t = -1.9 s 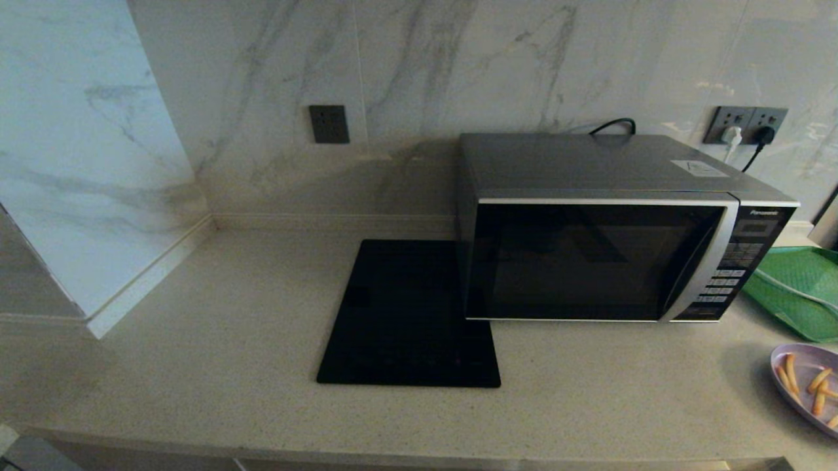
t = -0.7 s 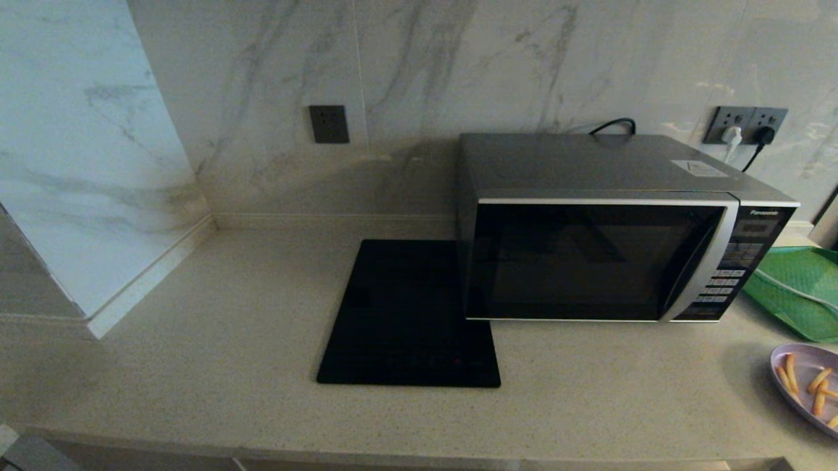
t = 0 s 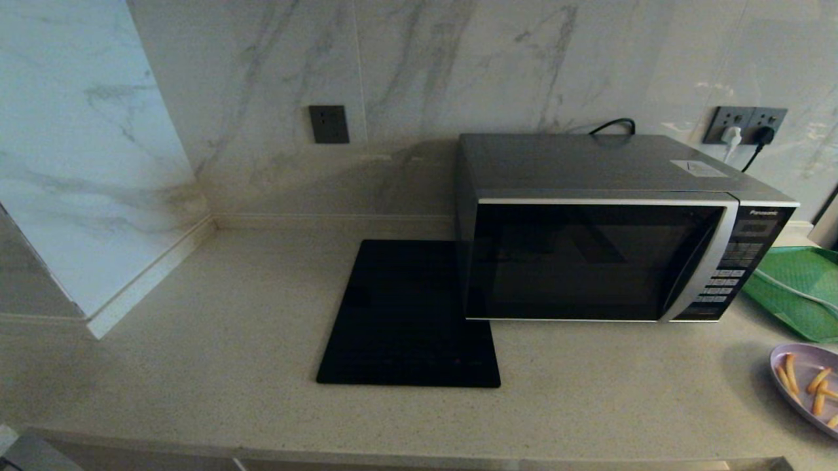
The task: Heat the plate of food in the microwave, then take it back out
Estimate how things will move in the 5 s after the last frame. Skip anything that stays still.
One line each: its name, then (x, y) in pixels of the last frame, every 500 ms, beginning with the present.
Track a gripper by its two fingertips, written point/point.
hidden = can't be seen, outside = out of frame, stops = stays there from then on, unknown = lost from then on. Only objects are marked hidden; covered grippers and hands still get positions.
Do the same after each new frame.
robot's right gripper: outside outside outside outside (773, 273)/(776, 274) (761, 281)/(763, 282) (746, 277)/(795, 285) (720, 278)/(789, 292) (664, 277)/(734, 290) (663, 268)/(736, 284) (660, 278)/(731, 295)

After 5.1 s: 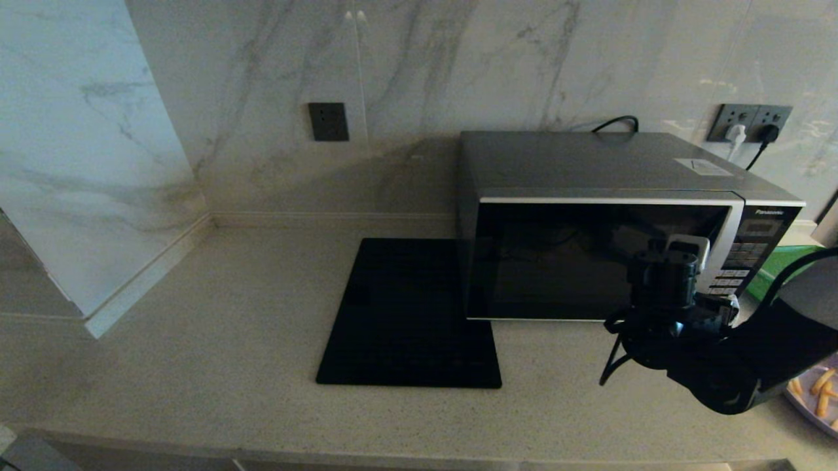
robot's right gripper: (659, 280)/(729, 298) (662, 287)/(728, 308) (658, 286)/(722, 307) (667, 276)/(729, 295) (666, 276)/(728, 295) (669, 276)/(732, 292) (674, 274)/(738, 288) (682, 274)/(724, 284) (685, 273)/(718, 281) (694, 267)/(727, 277) (718, 279)/(727, 282)

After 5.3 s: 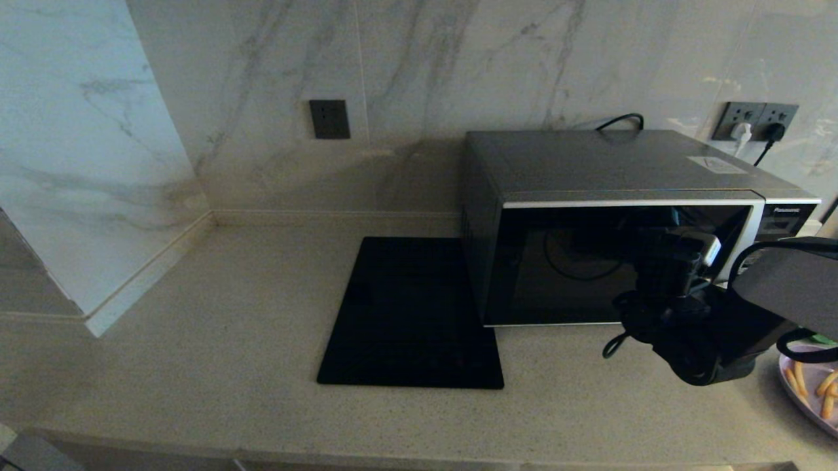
robot's right gripper: (727, 289)/(737, 293) (744, 291)/(754, 294) (740, 302)/(750, 306) (763, 289)/(765, 290) outside outside outside outside outside outside outside

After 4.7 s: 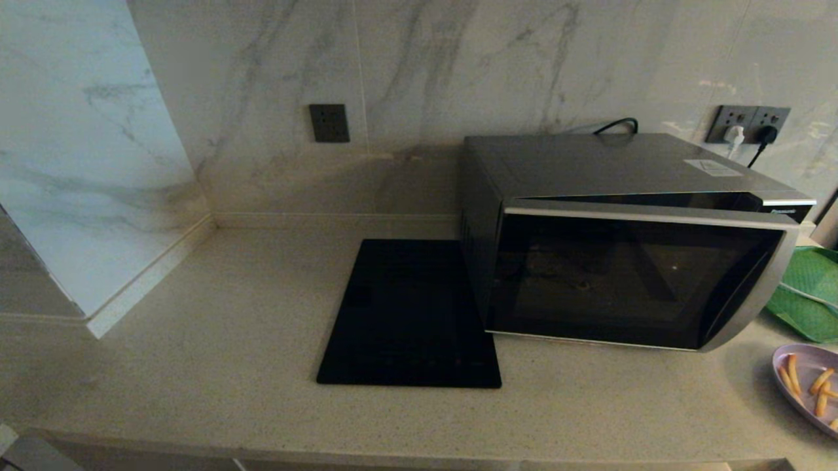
silver and black microwave: (628, 241) (628, 241) (628, 241) (628, 241) (628, 241) (628, 241) (628, 241) (628, 242) (629, 244) (634, 250) (639, 273)
robot's right gripper: outside outside outside outside (815, 155)/(817, 156) (780, 176)/(782, 177) (766, 197)/(768, 198) (763, 207)/(765, 208) (773, 212)/(775, 212) (794, 230)/(796, 231) (797, 260)/(799, 261)

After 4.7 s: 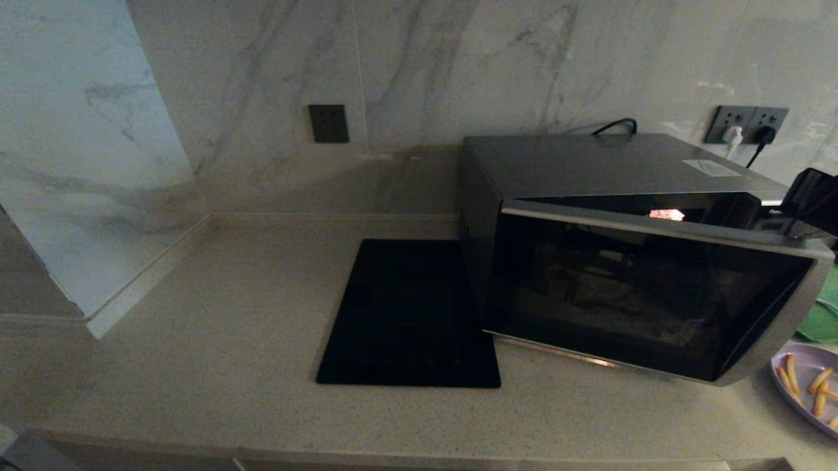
silver and black microwave: (636, 254) (641, 289) (628, 283) (626, 284) (635, 294) (626, 285) (614, 271) stops
robot's right gripper: (793, 239)/(796, 240) (802, 293)/(804, 294) (803, 318)/(805, 319) (814, 321)/(817, 322) (797, 379)/(800, 380) (797, 401)/(800, 402) (784, 394)/(787, 394) (768, 391)/(770, 391) (763, 386)/(765, 386) outside outside

